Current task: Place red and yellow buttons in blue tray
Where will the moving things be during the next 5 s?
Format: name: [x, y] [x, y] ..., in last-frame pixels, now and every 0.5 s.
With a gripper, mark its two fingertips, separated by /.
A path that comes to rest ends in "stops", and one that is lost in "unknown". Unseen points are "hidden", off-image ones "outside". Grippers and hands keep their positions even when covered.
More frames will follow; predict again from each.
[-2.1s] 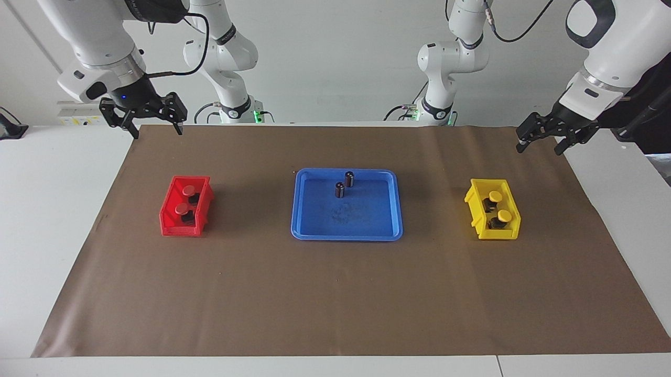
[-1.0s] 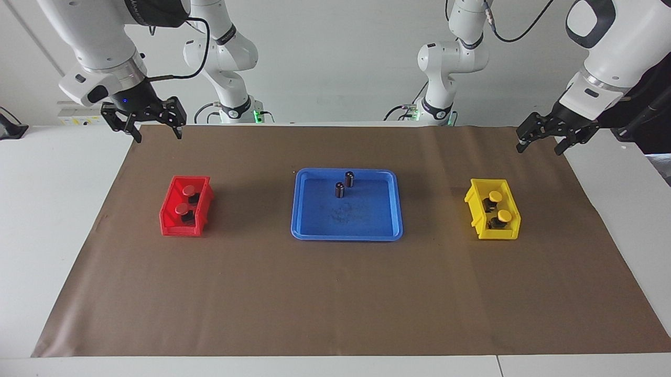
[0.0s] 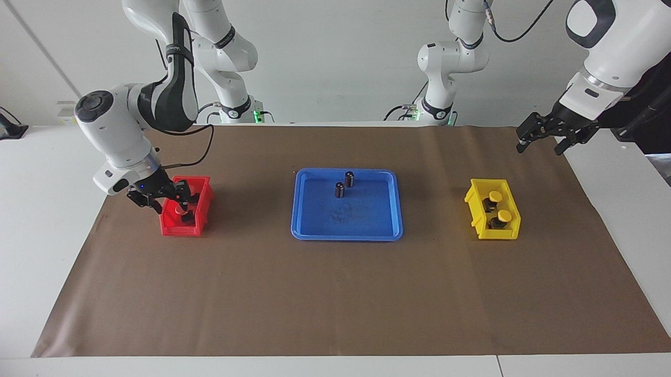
red push button: [185, 213] [185, 213] [185, 213] [184, 212] [194, 211] [248, 206] [302, 202] [337, 201] [340, 208] stops
robot's left gripper: [522, 150]/[558, 152] [522, 150]/[558, 152] [522, 150]/[558, 152] [522, 150]/[558, 152] [522, 150]/[558, 152] [522, 150]/[558, 152] [532, 158]/[567, 158] [514, 198]/[542, 197] [501, 213]/[521, 212] [496, 218]/[516, 216] [498, 220]/[511, 219]
robot's right gripper: [161, 212]/[185, 209] [169, 215]/[191, 212] [169, 215]/[190, 212] [171, 214]/[191, 211] [174, 213]/[188, 210] [164, 199]/[179, 195] [280, 196]/[295, 195] [333, 201]/[347, 202] [334, 209]/[346, 210] [297, 199]/[327, 201] [164, 177]/[193, 173]

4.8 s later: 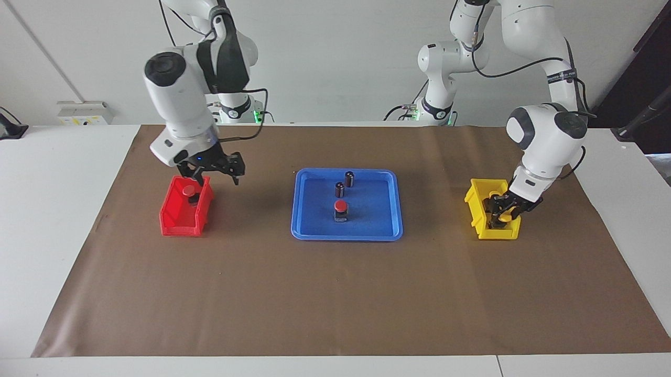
red push button: [192, 195] [192, 195] [192, 195] [192, 195] [192, 195] [192, 195] [190, 195] [180, 188] [252, 190] [300, 204] [311, 212]
yellow push button: [500, 220] [515, 209] [408, 207] [370, 205] stops
robot's left gripper: [495, 220]/[512, 219] [514, 209]/[527, 208] [404, 208]/[417, 206] [365, 205]/[376, 203] [360, 207]/[376, 205] [364, 204]/[391, 200] [446, 199]/[478, 197] [508, 177]/[540, 177] [497, 191]/[519, 190] [489, 195]/[510, 195] [484, 197]/[504, 197]
robot's right gripper: [194, 182]/[226, 180] [167, 185]/[191, 181] [175, 195]/[196, 193] [178, 195]/[198, 192] [178, 197]/[198, 194] [177, 197]/[196, 194] [181, 196]/[197, 193] [172, 189]/[185, 186] [244, 186]/[259, 185] [308, 205]/[322, 205] [305, 211]/[318, 211]

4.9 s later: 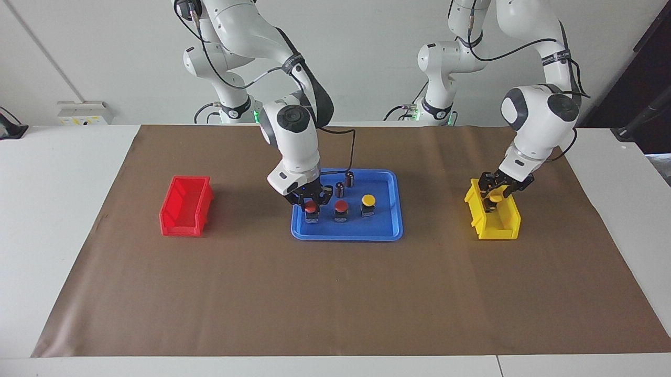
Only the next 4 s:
yellow push button: [492, 201] [492, 201] [498, 202] [458, 196] [398, 198] [393, 201] [388, 204] stops
robot's left gripper: [484, 197]/[505, 197] [484, 200]/[501, 199] [500, 198]/[512, 197] [451, 193]/[464, 192] [391, 198]/[403, 197] [382, 203]/[394, 202] [379, 203]/[400, 201] [413, 188]/[444, 188] [488, 169]/[523, 170]
robot's right gripper: [304, 211]/[317, 211] [294, 208]/[322, 209] [208, 174]/[244, 177] [114, 137]/[152, 138] [125, 144]/[165, 143] [129, 146]/[169, 145] [129, 143]/[168, 142] stops

